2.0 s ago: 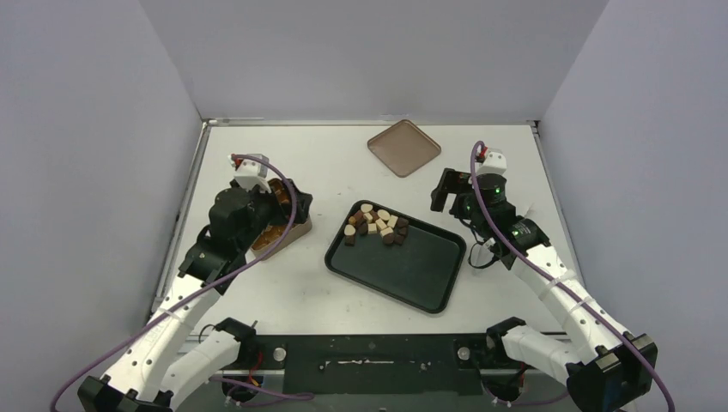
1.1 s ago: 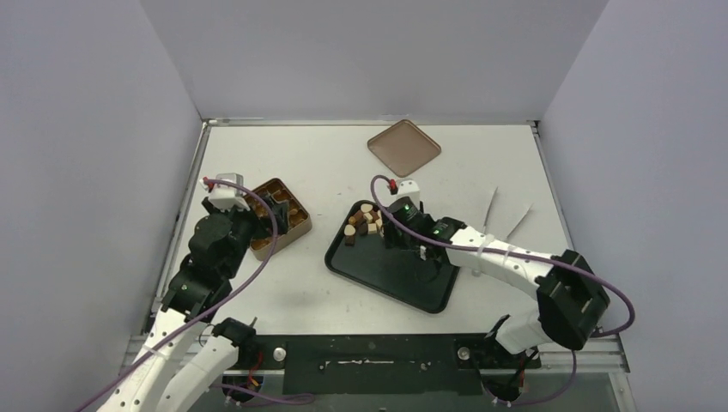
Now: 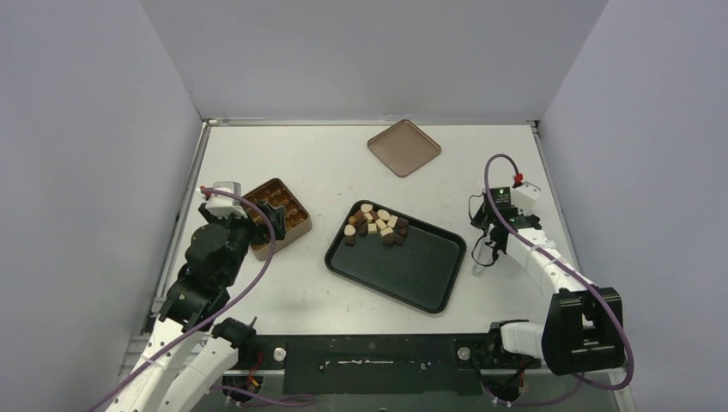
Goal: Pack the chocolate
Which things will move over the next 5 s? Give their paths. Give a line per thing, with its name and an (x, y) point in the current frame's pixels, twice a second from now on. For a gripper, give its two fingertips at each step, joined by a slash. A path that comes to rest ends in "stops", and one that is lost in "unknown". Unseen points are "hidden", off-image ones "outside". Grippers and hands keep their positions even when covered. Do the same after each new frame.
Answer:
metal tongs: (498, 231) (498, 231) (498, 231) hidden hidden hidden (440, 207) (429, 224) (424, 236) (421, 239) (461, 199)
right gripper: (478, 226)/(498, 244) (474, 229)/(496, 246) (473, 231)/(495, 248) (467, 228)/(489, 241) (461, 222)/(480, 231) (449, 214)/(468, 219) (436, 215)/(452, 209) (426, 231)/(437, 222) (423, 244)/(432, 233) (422, 248)/(430, 236) (452, 209)/(470, 206)

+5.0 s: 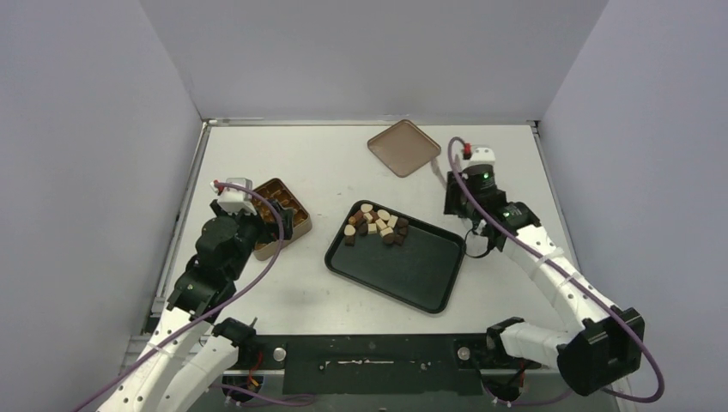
metal tongs: (460, 198) (492, 207) (495, 218) (497, 216) (497, 216) (487, 212) (477, 208) (422, 213) (374, 229) stops
left gripper: (266, 199)/(292, 211) (267, 200)/(293, 213) (271, 201)/(297, 214) (271, 201)/(297, 214) (267, 203)/(295, 214) (266, 203)/(294, 214) (265, 204)/(294, 215) (270, 201)/(297, 213) (285, 182)/(314, 199) (301, 178)/(329, 199) (305, 181)/(330, 205)
right gripper: (450, 208)/(469, 205) (475, 215)/(498, 218) (474, 220)/(499, 224) (480, 213)/(504, 221) (479, 211)/(504, 220) (471, 208)/(495, 214) (463, 205)/(486, 209) (414, 217)/(432, 211) (368, 237)/(383, 228) stops

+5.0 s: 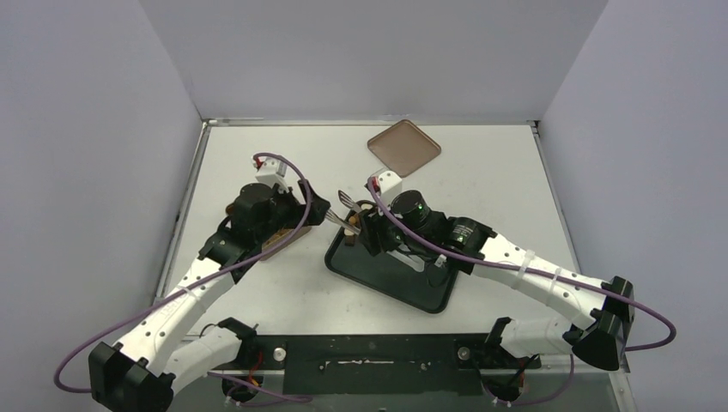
metal tongs: (377, 230) (392, 243) (390, 252) (383, 256) (381, 257) (380, 258) (380, 258) (380, 258) (378, 255) (357, 238) (315, 212)
dark square chocolate: (349, 240) (349, 240) (349, 240) (349, 240) (349, 240) (349, 240) (349, 240) (350, 239) (348, 235) (327, 214) (287, 187)
left gripper: (305, 181)/(330, 205) (279, 185)/(307, 204) (262, 198)/(290, 207) (247, 203)/(279, 205) (245, 203)/(277, 206) (243, 204)/(276, 206) (243, 204)/(276, 206) (241, 204)/(276, 205) (238, 205)/(274, 205) (214, 211)/(255, 204) (196, 216)/(239, 207)
right gripper: (369, 239)/(382, 228) (384, 250)/(398, 240) (383, 257)/(397, 247) (375, 260)/(388, 250) (373, 261)/(387, 251) (372, 262)/(386, 252) (373, 262)/(386, 252) (374, 261)/(386, 252) (373, 259)/(384, 250) (352, 242)/(363, 233) (309, 218)/(320, 209)

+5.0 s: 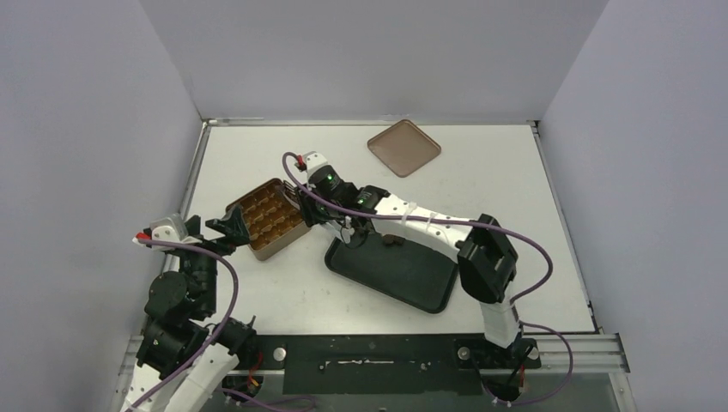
metal tongs: (314, 212) (309, 209) (308, 209) (312, 210) (329, 211) (355, 227) (375, 248) (376, 252) (376, 255) (377, 257) (376, 251)
right gripper: (308, 217)/(320, 208) (298, 214)/(309, 205) (297, 213)/(309, 203) (301, 215)/(315, 203) (320, 217)/(334, 206) (349, 234)/(362, 223) (368, 253)/(382, 242) stops

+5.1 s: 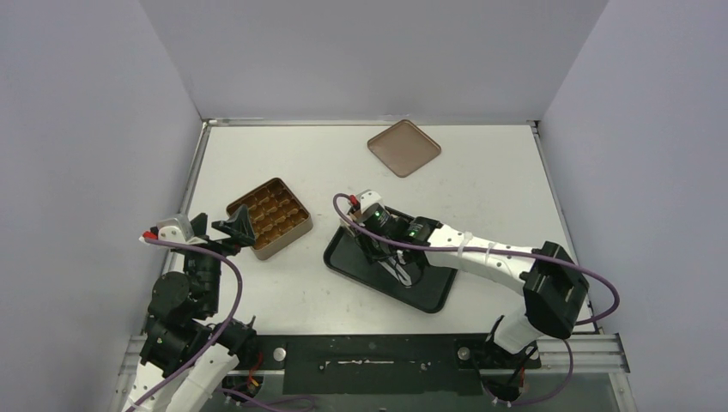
metal tongs: (375, 249) (344, 232) (315, 218) (298, 218) (292, 218) (292, 218) (293, 219) (319, 220) (358, 231) (394, 252) (412, 262)
white round chocolate: (345, 220) (313, 203) (284, 189) (267, 192) (262, 196) stops
left gripper: (202, 214)/(245, 206) (202, 214)/(245, 207) (202, 214)/(245, 207) (202, 214)/(245, 207) (202, 214)/(245, 207) (202, 214)/(245, 207) (202, 214)/(245, 207) (203, 214)/(245, 207) (205, 213)/(247, 207) (213, 211)/(255, 206) (217, 211)/(259, 206)
right gripper: (369, 254)/(380, 245) (338, 238)/(349, 228) (310, 224)/(321, 215) (294, 223)/(305, 214) (286, 223)/(298, 214) (286, 224)/(299, 213) (291, 227)/(305, 216) (313, 229)/(327, 218) (352, 239)/(366, 228) (386, 256)/(401, 247) (403, 264)/(417, 255)

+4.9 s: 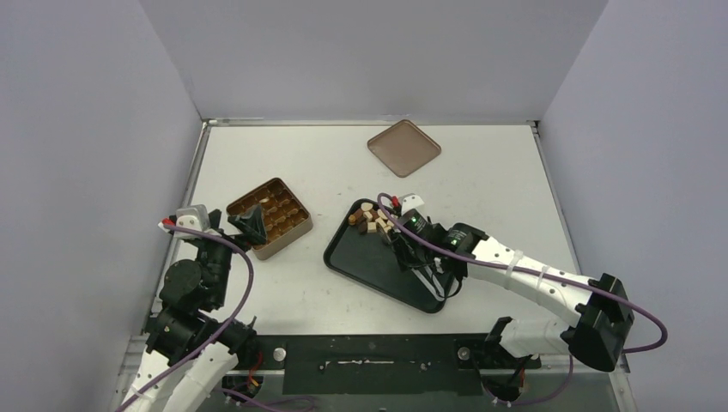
metal tongs: (412, 262) (412, 266) (410, 268) (408, 269) (408, 269) (408, 270) (408, 269) (400, 264) (357, 242) (319, 228) (287, 223)
brown round chocolate: (388, 239) (388, 239) (387, 240) (385, 240) (385, 240) (384, 240) (383, 240) (374, 233) (327, 210) (287, 199) (253, 198)
left gripper: (217, 211)/(259, 206) (217, 211)/(259, 206) (217, 211)/(259, 206) (216, 211)/(258, 206) (215, 211)/(258, 206) (215, 211)/(258, 206) (215, 211)/(258, 206) (212, 211)/(254, 207) (206, 212)/(248, 207) stops
right gripper: (403, 264)/(417, 255) (402, 267)/(416, 258) (399, 267)/(414, 258) (397, 267)/(412, 258) (398, 267)/(411, 259) (398, 268)/(410, 260) (398, 268)/(409, 260) (389, 263)/(400, 255) (349, 243)/(360, 234) (313, 232)/(325, 223) (282, 230)/(294, 221)

